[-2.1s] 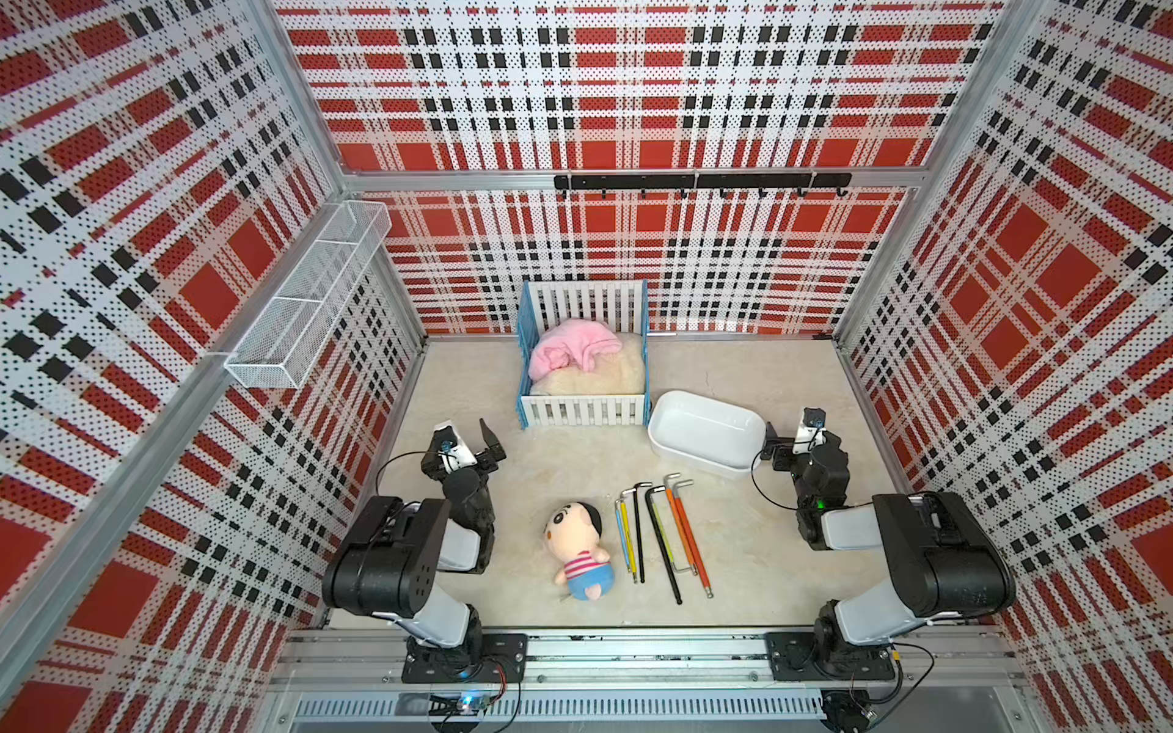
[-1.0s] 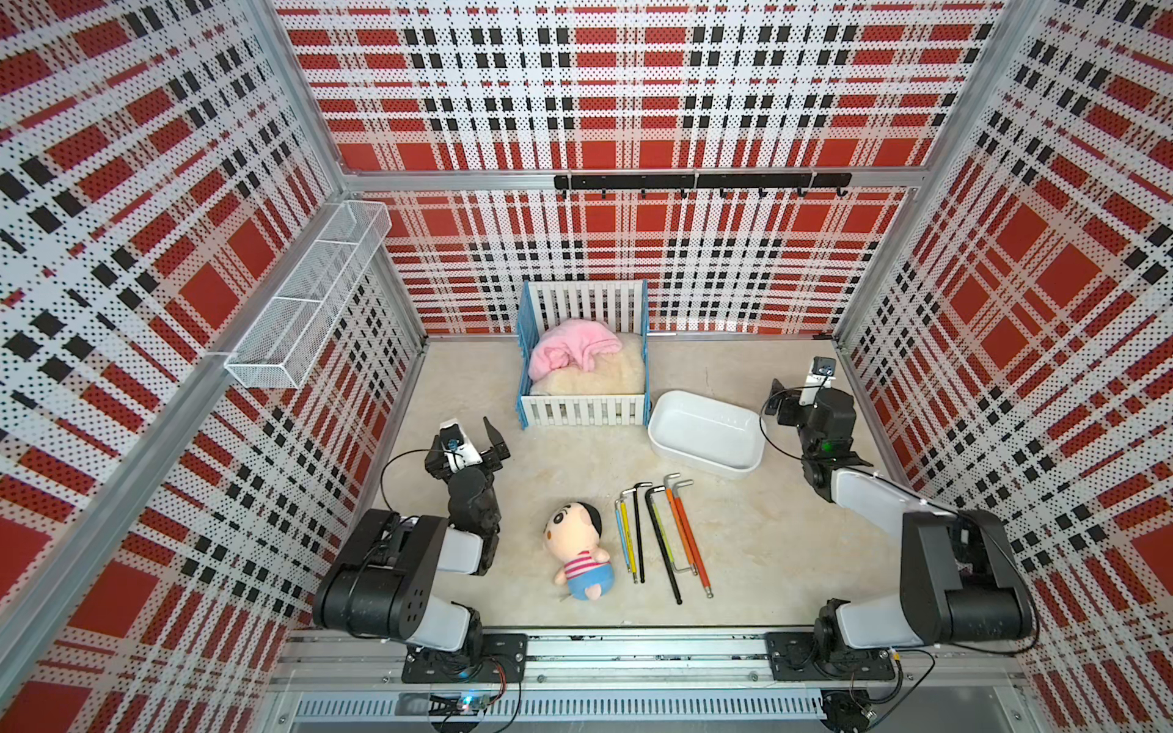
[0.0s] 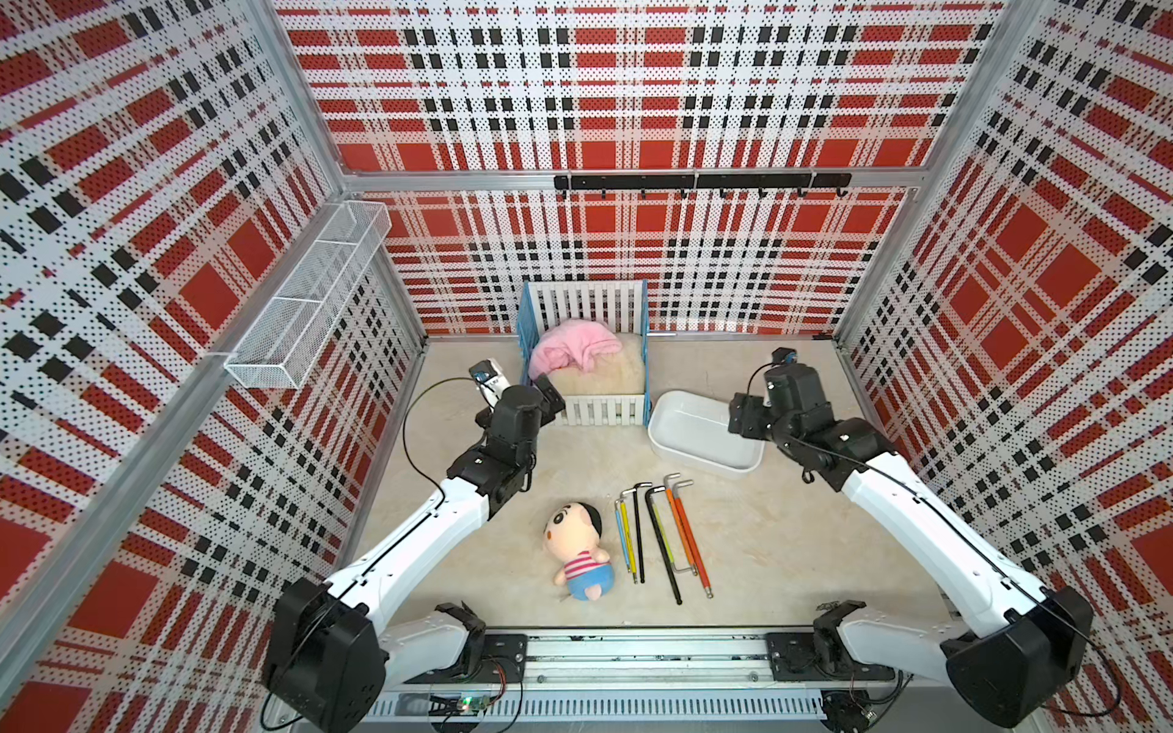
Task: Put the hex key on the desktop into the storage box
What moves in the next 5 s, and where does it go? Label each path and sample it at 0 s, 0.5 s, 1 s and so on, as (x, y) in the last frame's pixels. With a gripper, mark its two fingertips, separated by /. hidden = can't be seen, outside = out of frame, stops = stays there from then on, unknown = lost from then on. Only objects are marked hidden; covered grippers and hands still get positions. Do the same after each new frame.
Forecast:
left gripper: (511, 383)/(546, 376) (531, 420)/(550, 410) (533, 428)/(549, 419) (533, 449)/(549, 440) (547, 473)/(561, 461) (558, 513)/(568, 490) (555, 522)/(565, 498) stops
right gripper: (733, 420)/(742, 398) (687, 498)/(707, 491) (681, 523)/(699, 516) (678, 526)/(695, 521) (678, 528)/(694, 523) (677, 530)/(693, 524) (682, 529)/(697, 524) stops

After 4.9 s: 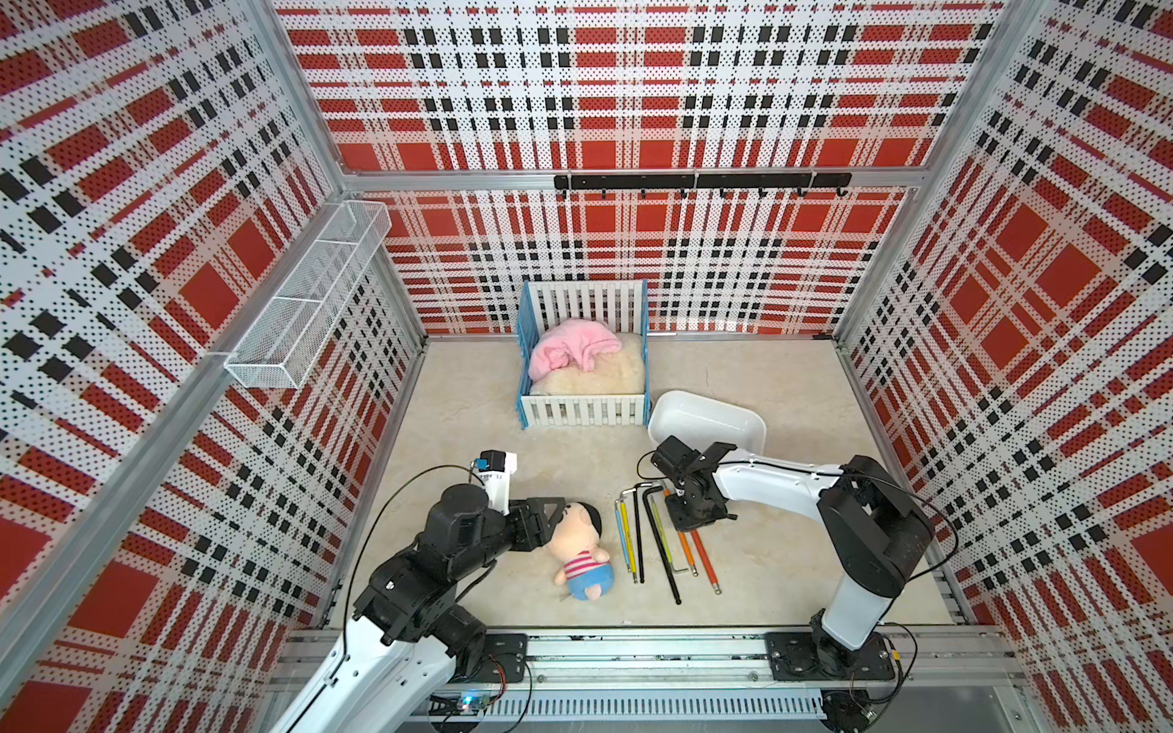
red hex key: (698, 537) (702, 530) (700, 453) (724, 412) (718, 410) (716, 423) (713, 435) (707, 442) (706, 449) (704, 447) hidden
right gripper: (687, 526)/(697, 522) (691, 517)/(700, 513) (693, 443)/(702, 440) (713, 410)/(720, 405) (707, 412)/(715, 405) (703, 425)/(710, 417) (698, 437)/(705, 429) (693, 444)/(700, 437) (691, 450)/(700, 441) (686, 440)/(698, 431) (673, 480)/(687, 473)

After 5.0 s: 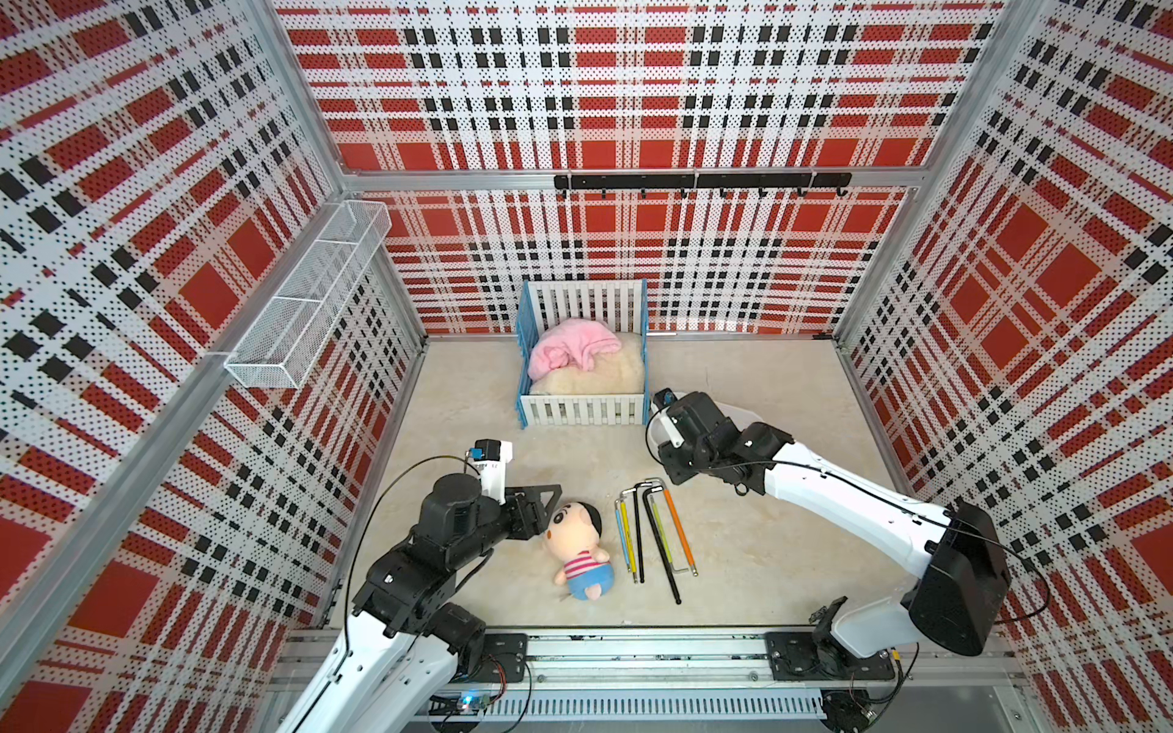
orange hex key: (678, 526) (678, 526) (678, 526) (678, 526) (679, 525) (680, 524) (683, 518) (697, 479) (724, 419) (725, 406) (718, 422)
right gripper: (673, 480)/(687, 473) (671, 529)/(687, 524) (667, 523)/(683, 518) (666, 513)/(680, 508) (668, 513)/(680, 509) (671, 513)/(680, 509) (674, 507)/(683, 504) (689, 472)/(698, 469) (717, 418)/(724, 413) (713, 408)/(721, 401) (703, 424)/(710, 416)

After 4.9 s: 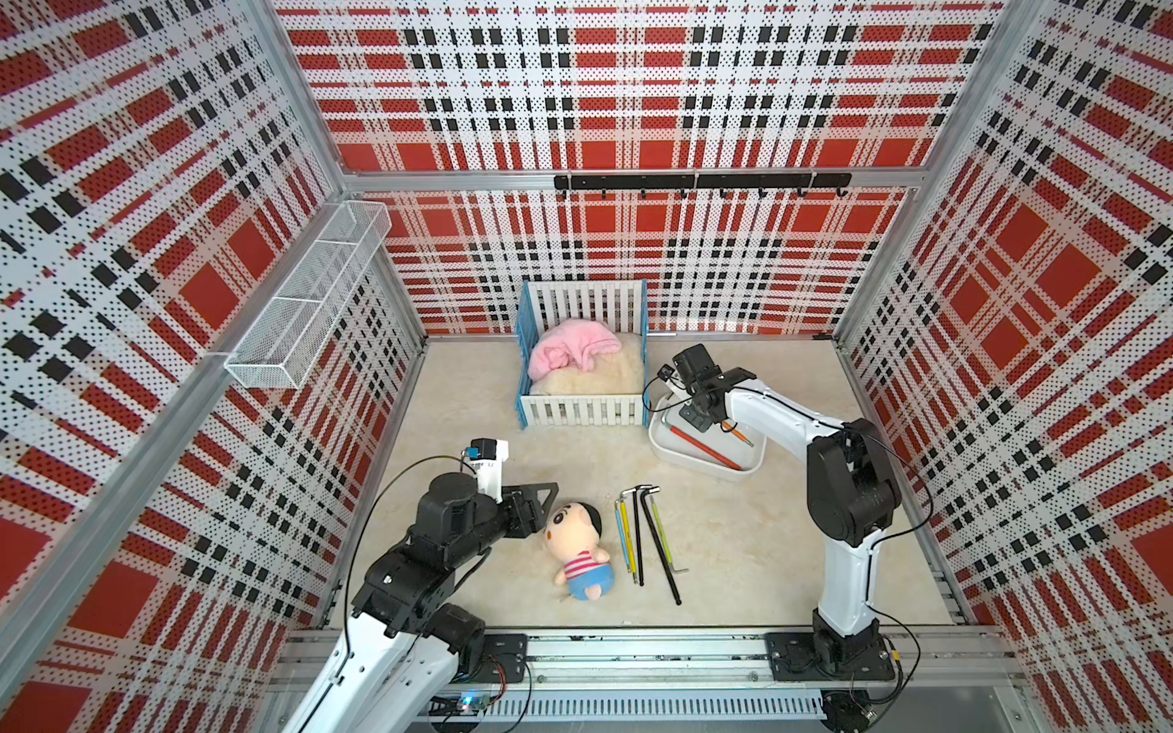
right gripper: (704, 421)/(711, 414) (700, 430)/(707, 422) (696, 439)/(705, 429) (687, 431)/(700, 421) (674, 424)/(688, 417) (669, 467)/(686, 462) (654, 519)/(671, 513) (655, 528)/(672, 522) (657, 535)/(673, 530) (663, 540)/(674, 536) (668, 541)/(677, 537)

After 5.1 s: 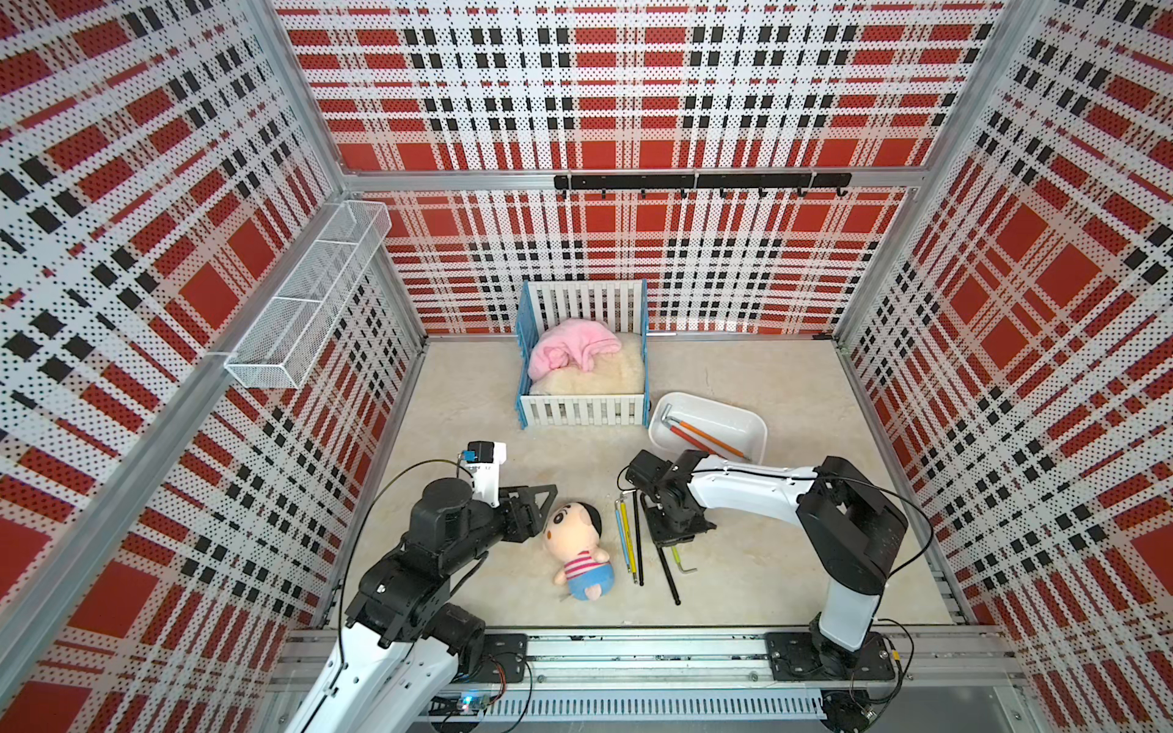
lime green hex key: (673, 537) (678, 535) (684, 511) (710, 445) (724, 405) (715, 419) (714, 427) (713, 434) (713, 434) hidden (713, 434)
right gripper: (669, 541)/(678, 537) (674, 541)/(684, 537) (680, 517)/(689, 513) (708, 454)/(716, 450) (722, 416)/(729, 411) (711, 428)/(718, 421) (708, 436)/(717, 428) (706, 443)/(717, 434) (700, 433)/(713, 423) (647, 486)/(663, 480) (645, 533)/(663, 528)

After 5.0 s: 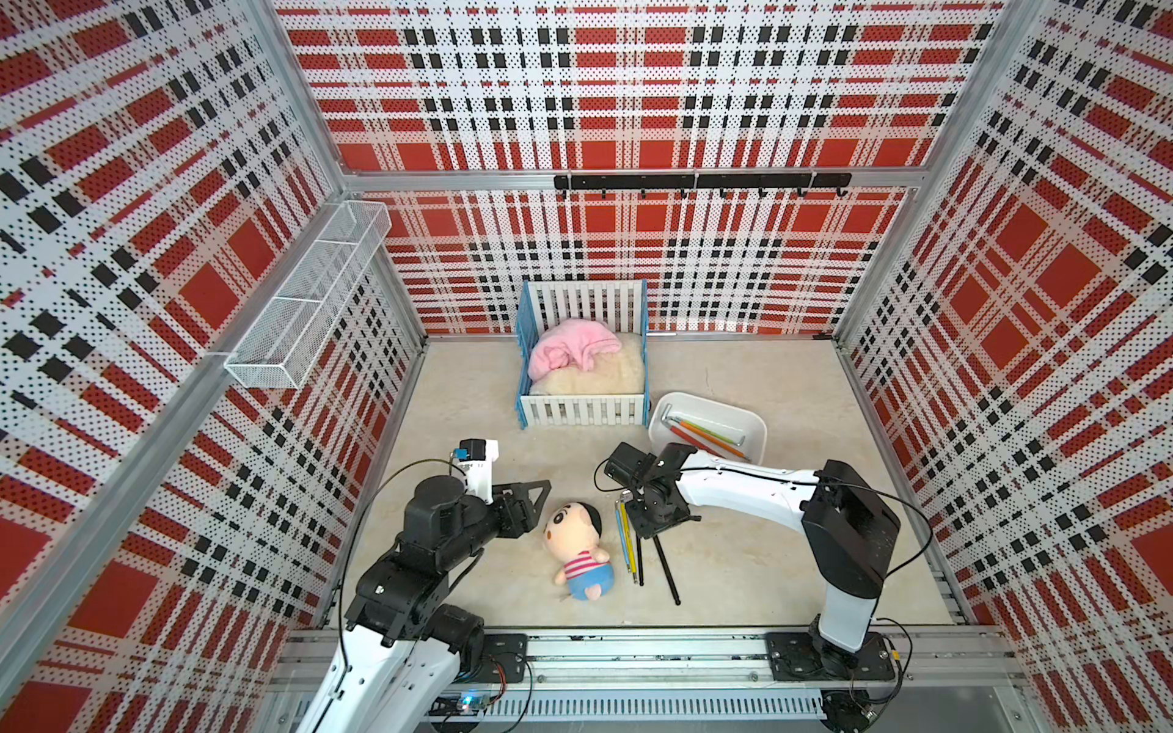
long black hex key: (662, 542) (662, 542) (662, 542) (662, 542) (663, 542) (670, 538) (684, 513) (702, 452) (715, 399) (707, 420) (706, 438)
right gripper: (645, 533)/(663, 528) (645, 527)/(662, 521) (645, 524)/(661, 519) (645, 524)/(658, 520) (648, 524)/(659, 520) (657, 518)/(668, 514) (671, 495)/(682, 491) (690, 442)/(700, 436) (704, 398)/(713, 390) (691, 420)/(698, 410) (687, 438)/(695, 429)

